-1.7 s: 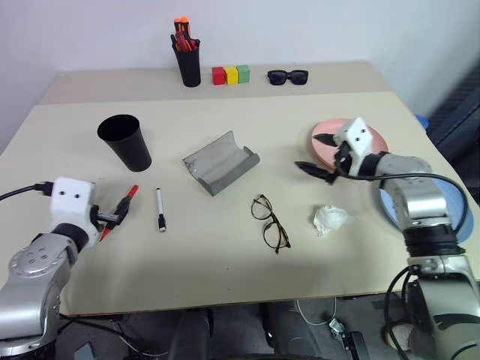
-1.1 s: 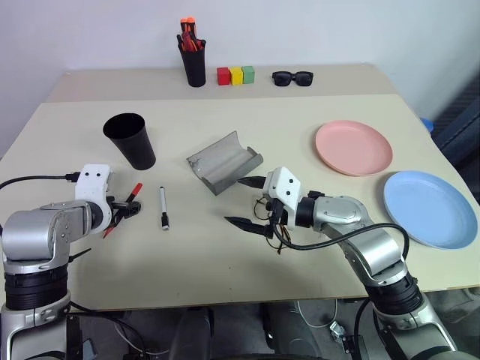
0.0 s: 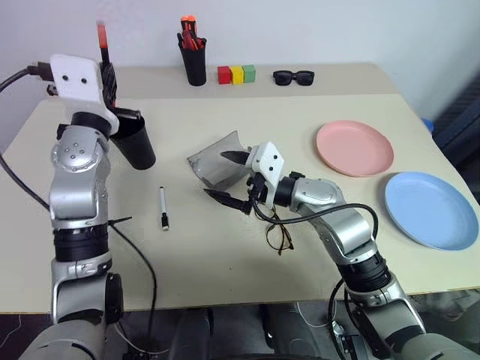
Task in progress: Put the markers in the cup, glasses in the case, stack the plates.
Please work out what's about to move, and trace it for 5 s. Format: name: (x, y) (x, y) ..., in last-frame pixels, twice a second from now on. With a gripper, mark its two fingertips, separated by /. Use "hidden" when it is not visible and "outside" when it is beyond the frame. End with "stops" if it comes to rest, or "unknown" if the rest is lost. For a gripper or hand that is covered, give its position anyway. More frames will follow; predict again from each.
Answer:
red and black marker: (107, 67) (115, 71) hidden (130, 133) stops
white marker with black cap: (163, 209) (163, 209) (163, 209) (163, 209) (163, 209) hidden (107, 76) (111, 96) (132, 135) (137, 142) (137, 142)
left gripper: (110, 63)/(103, 63) (118, 67)/(112, 68) (125, 70)/(99, 75) (158, 133)/(121, 135) (167, 196)/(155, 196) (147, 129)/(140, 129) (107, 53)/(101, 53) (121, 78)/(112, 77) (191, 121)/(166, 117) (225, 166)/(214, 160) (239, 183)/(234, 180)
right gripper: (203, 189)/(220, 154) (205, 174)/(226, 144) (205, 168)/(229, 139) (247, 196)/(259, 162) (247, 209)/(254, 172) (236, 193)/(249, 158) (208, 155)/(231, 125) (208, 166)/(230, 136) (240, 195)/(252, 161) (277, 194)/(288, 159) (284, 195)/(296, 160)

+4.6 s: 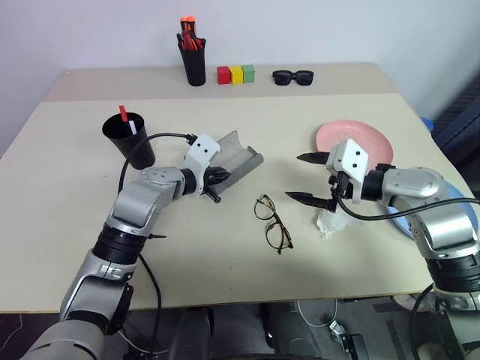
grey glasses case: (224, 163) (233, 167) (238, 174) (240, 177) (239, 178) (229, 182) (217, 205) (214, 205) (211, 205) (207, 208) (207, 211)
tortoiseshell eyeglasses: (273, 223) (273, 223) (273, 223) (273, 223) (273, 223) (273, 223) (273, 223) (273, 222) (273, 221) (221, 193) (199, 199)
left gripper: (230, 175)/(223, 169) (241, 184)/(237, 182) (227, 178)/(215, 168) (232, 189)/(220, 176) (242, 203)/(238, 197) (220, 205)/(218, 200) (196, 232)/(199, 219) (199, 231)/(195, 211) (202, 229)/(192, 202) (158, 222)/(140, 202) (140, 216)/(119, 200)
right gripper: (284, 192)/(296, 157) (283, 196)/(295, 161) (278, 197)/(291, 162) (277, 206)/(289, 171) (275, 213)/(287, 178) (277, 216)/(288, 181) (277, 223)/(287, 192) (274, 220)/(280, 203) (271, 218)/(274, 214) (221, 191)/(223, 187) (196, 198)/(199, 185)

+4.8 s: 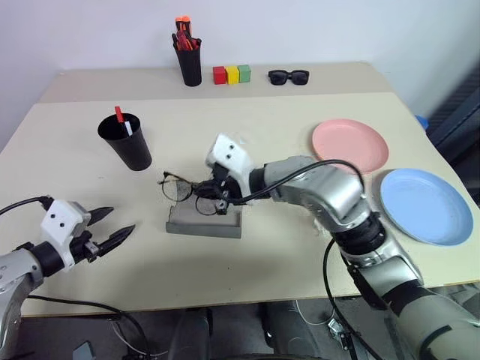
grey glasses case: (205, 210) (211, 212) (214, 217) (213, 226) (213, 234) stops
tortoiseshell eyeglasses: (193, 193) (209, 207) hidden hidden hidden hidden hidden hidden hidden hidden hidden
pink plate: (353, 148) (353, 148) (353, 148) (353, 148) (353, 148) (354, 148) (354, 148) (355, 148) (407, 145) (427, 192) (431, 204)
left gripper: (136, 225)/(115, 208) (146, 203)/(126, 188) (162, 200)/(145, 188) (180, 209)/(170, 201) (198, 219)/(195, 214) (208, 210)/(206, 206) (215, 208)/(213, 204) (221, 206)/(219, 202) (220, 201)/(219, 197) (226, 201)/(224, 197) (227, 202)/(225, 198)
right gripper: (193, 191)/(195, 187) (200, 208)/(206, 183) (217, 212)/(226, 180) (241, 209)/(252, 177) (265, 205)/(278, 174) (289, 196)/(298, 170) (311, 184)/(318, 167) (333, 172)/(337, 163) (388, 175)/(393, 167) (375, 202)/(385, 184) (339, 219)/(343, 210)

